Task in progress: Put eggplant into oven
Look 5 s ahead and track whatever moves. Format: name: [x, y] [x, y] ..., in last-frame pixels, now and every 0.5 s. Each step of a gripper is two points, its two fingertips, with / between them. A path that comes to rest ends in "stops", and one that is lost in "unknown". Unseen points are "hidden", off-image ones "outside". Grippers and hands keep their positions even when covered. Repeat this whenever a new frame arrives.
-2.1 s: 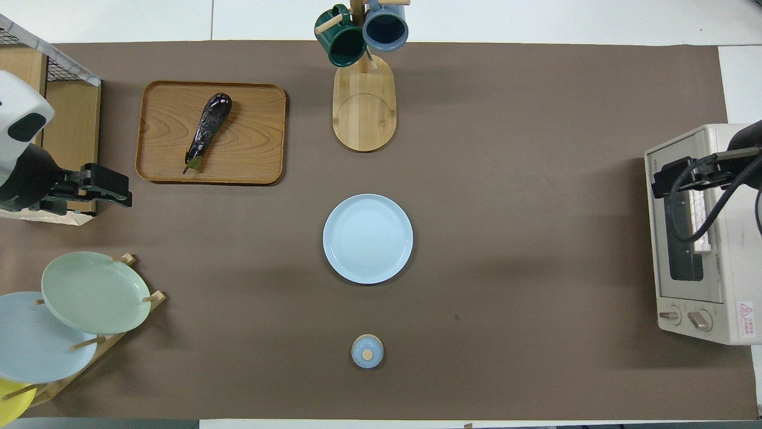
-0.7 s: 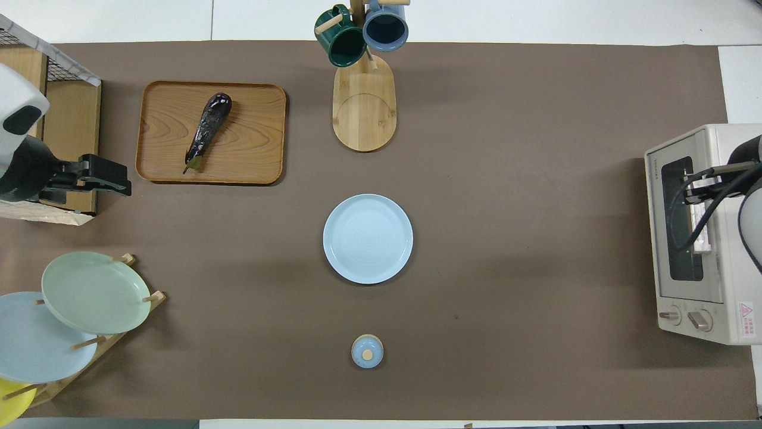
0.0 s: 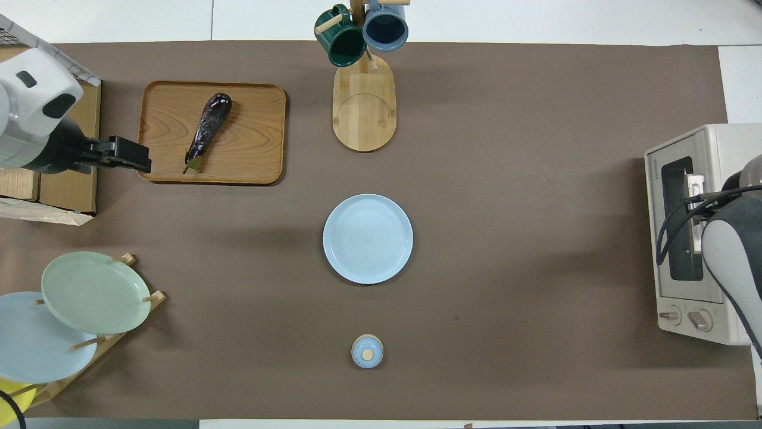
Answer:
dark purple eggplant: [208, 130] [208, 130] [208, 130] [208, 130] [208, 130] [208, 130] [208, 129] [210, 129] [227, 145] [326, 215] [360, 237]
oven door with glass window: [683, 218] [679, 218] [642, 220] [620, 223] stops
robot's left gripper: [144, 163]/[87, 165] [185, 142]/[140, 136] [212, 138]/[174, 129] [217, 133]/[178, 120] [218, 134]/[180, 121] [219, 135]/[182, 123] [211, 136]/[196, 131] [204, 130]/[191, 126] [227, 150]/[210, 149] [332, 211]/[316, 213] [366, 240]/[352, 243]
robot's right gripper: [705, 214]/[704, 214] [690, 215]/[690, 215] [608, 219]/[607, 219] [575, 222]/[575, 222] [568, 223]/[568, 223] [542, 219]/[542, 219] [555, 212]/[533, 211] [571, 211]/[527, 210] [608, 206]/[557, 206] stops

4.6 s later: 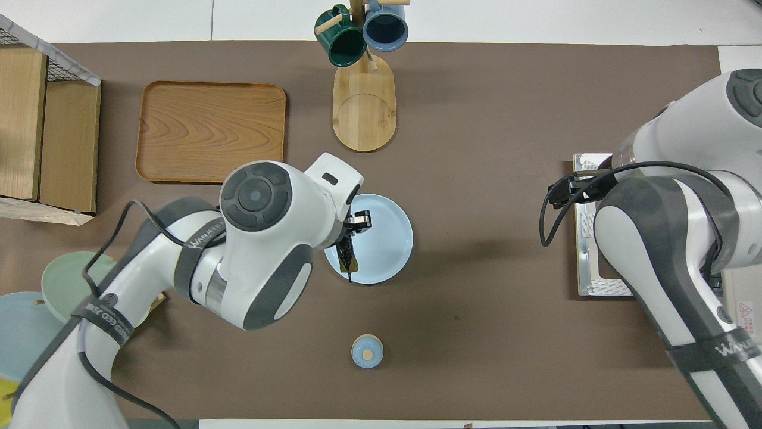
dark purple eggplant: [343, 232] [366, 239] [368, 237] [369, 237] hidden hidden [370, 237] [370, 237] [371, 236] [443, 216] [521, 197]
light blue plate: [368, 238] [368, 238] [368, 238] [368, 238] [368, 238] [368, 238] [368, 238] [368, 238] [370, 237] [436, 220] [510, 204]
robot's left gripper: [348, 225]/[332, 228] [372, 240]/[358, 244] [377, 238]/[353, 244] [321, 198]/[275, 207] [184, 167]/[131, 172] [161, 197]/[102, 197] [147, 208]/[85, 208] [150, 199]/[88, 199] [149, 198]/[87, 198] [146, 198]/[84, 198] [140, 196]/[78, 198]
robot's right gripper: [609, 201]/[557, 203] [607, 202]/[556, 204] [606, 202]/[555, 204] [575, 198]/[524, 202] [435, 211]/[385, 216] [345, 227]/[301, 232] [346, 239]/[312, 243] [341, 246]/[321, 249] [339, 252]/[326, 254] [358, 236]/[356, 237] [463, 215]/[462, 216]

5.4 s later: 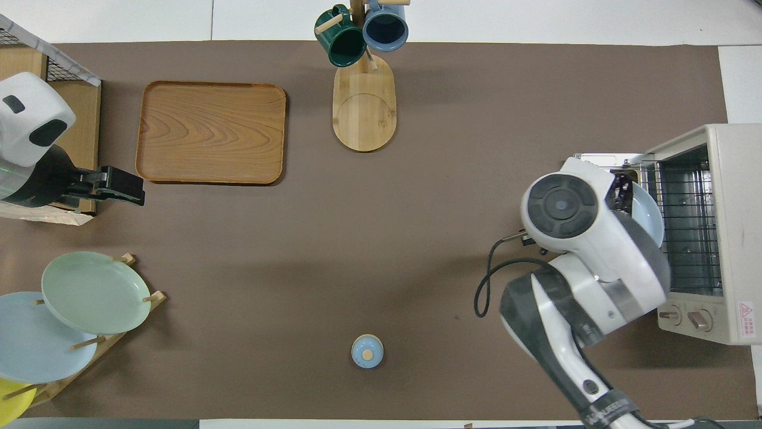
dark purple eggplant: [624, 212] hidden hidden hidden hidden hidden [694, 214] [694, 214] [694, 214] hidden hidden
light blue plate: [618, 222] [661, 218] [675, 217] hidden hidden [674, 217] [674, 217] [674, 217] [677, 219] hidden hidden
oven door with glass window: [617, 224] [617, 224] [617, 224] [617, 224] [617, 224] [617, 224] [617, 224] [617, 224] [618, 223] [635, 221] [669, 218]
robot's right gripper: [560, 230]/[558, 231] [638, 230]/[636, 230] [636, 234]/[634, 234] [645, 225]/[620, 233] [554, 215]/[554, 215] [558, 227]/[558, 227] [560, 232]/[560, 232] [568, 233]/[567, 233] [570, 231]/[570, 231] [597, 211]/[596, 211] [662, 199]/[662, 199]

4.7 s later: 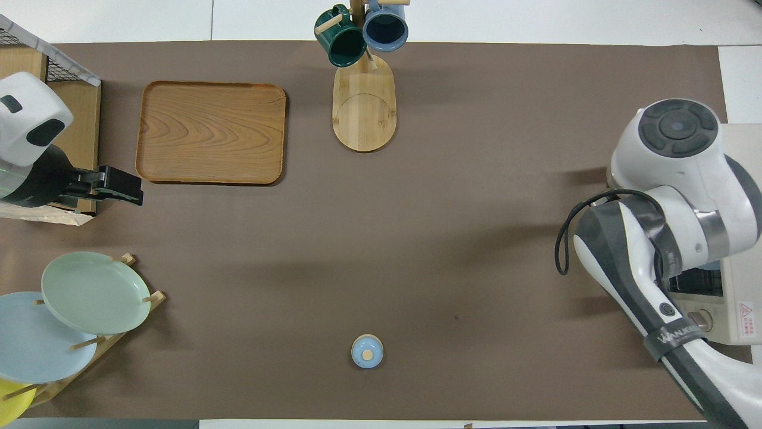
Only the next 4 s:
oven door with glass window: [644, 219] [682, 218] stops
robot's right gripper: [623, 199]/[623, 200] [681, 201]/[681, 202] [710, 222]/[701, 224] [731, 208]/[687, 218] [717, 207]/[655, 219] [729, 213]/[665, 222] [731, 213]/[668, 222] [728, 210]/[665, 218] [727, 204]/[664, 209]

